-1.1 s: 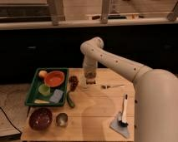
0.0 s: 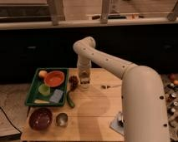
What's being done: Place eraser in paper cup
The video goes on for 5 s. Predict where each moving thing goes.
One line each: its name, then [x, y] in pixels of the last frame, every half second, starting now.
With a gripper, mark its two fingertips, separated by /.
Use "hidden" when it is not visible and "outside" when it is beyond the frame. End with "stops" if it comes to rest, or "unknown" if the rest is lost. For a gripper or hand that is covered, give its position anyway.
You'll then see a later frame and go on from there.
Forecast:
robot's right gripper: [91, 78]/[76, 79] [93, 79]/[76, 80] [93, 78]/[76, 79] [93, 74]/[76, 74] [93, 72]/[75, 72] stops

